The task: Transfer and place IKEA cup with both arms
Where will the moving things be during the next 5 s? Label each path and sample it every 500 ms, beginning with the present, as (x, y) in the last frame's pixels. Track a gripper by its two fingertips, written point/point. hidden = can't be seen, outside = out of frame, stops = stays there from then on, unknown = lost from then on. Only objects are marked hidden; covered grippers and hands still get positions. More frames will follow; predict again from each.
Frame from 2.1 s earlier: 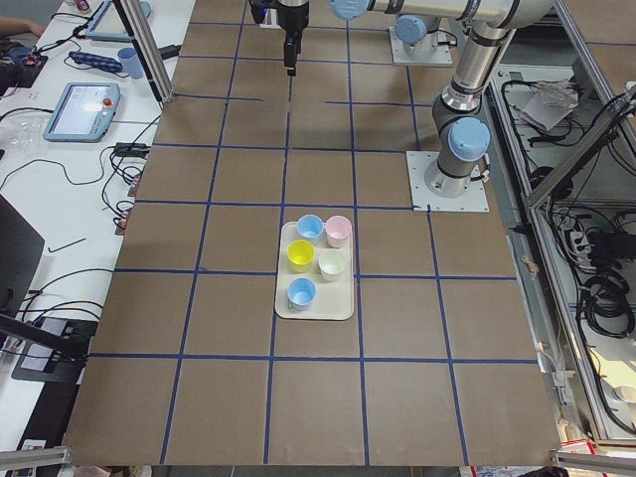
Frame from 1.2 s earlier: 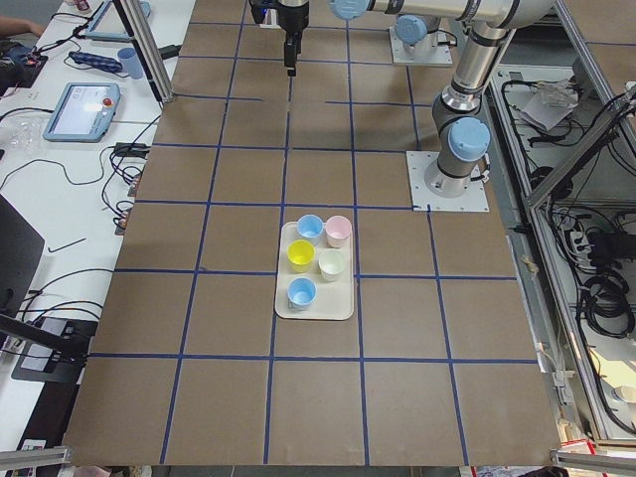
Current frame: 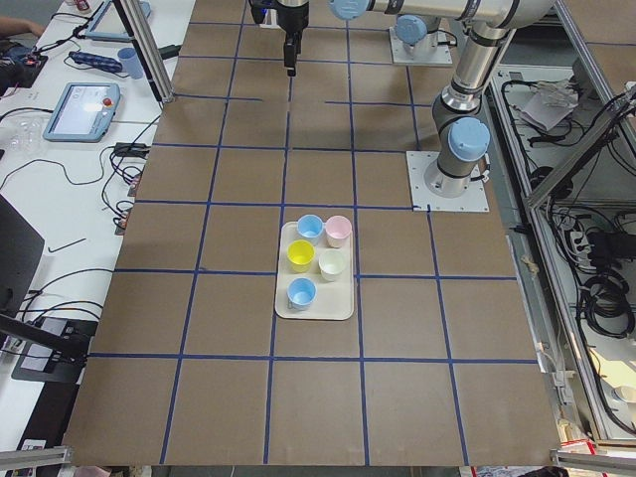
robot's left gripper: (292, 76)/(297, 56) (292, 76)/(297, 56) (292, 76)/(297, 55) (292, 76)/(297, 55) (292, 76)/(297, 55) (294, 73)/(298, 51) (297, 71)/(298, 43) (291, 53)/(287, 19) (289, 38)/(283, 6) (294, 12)/outside (294, 5)/outside

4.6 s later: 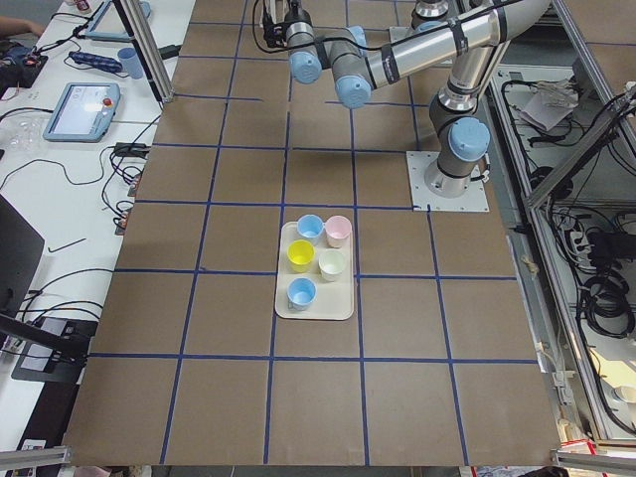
robot's left gripper: (295, 11)/outside (295, 3)/outside outside outside outside outside outside (296, 21)/(296, 20) (298, 84)/(297, 82) (308, 132)/(308, 131) (322, 174)/(322, 173)

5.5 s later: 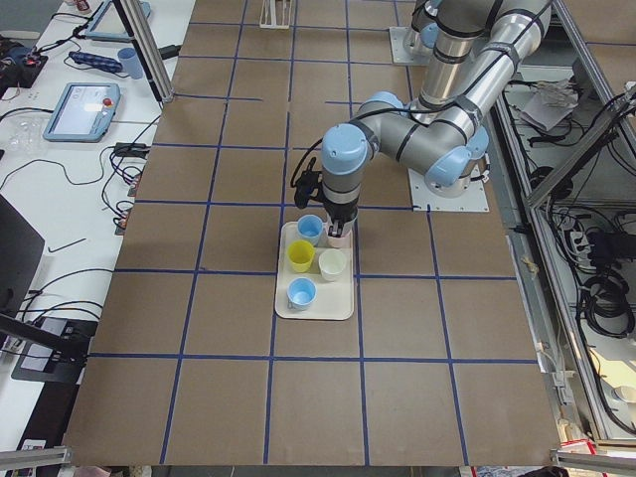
robot's left gripper: (338, 227)/(339, 226) (337, 281)/(338, 279) (324, 312)/(325, 310) (321, 309)/(322, 308) (326, 306)/(326, 304) (328, 305)/(329, 304) (331, 303)/(332, 301) (329, 311)/(334, 297) (327, 318)/(337, 292) (308, 281)/(321, 249) (292, 198)/(302, 168)

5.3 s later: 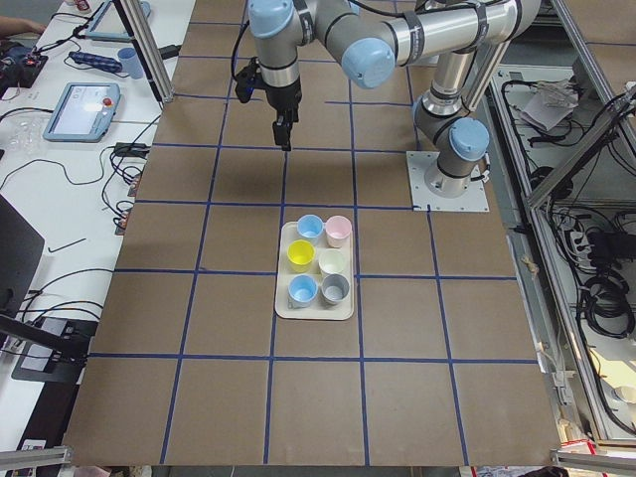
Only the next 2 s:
robot's left gripper: (288, 150)/(295, 124) (290, 91)/(294, 69) (298, 73)/(301, 53) (292, 74)/(295, 53) (293, 76)/(296, 56)

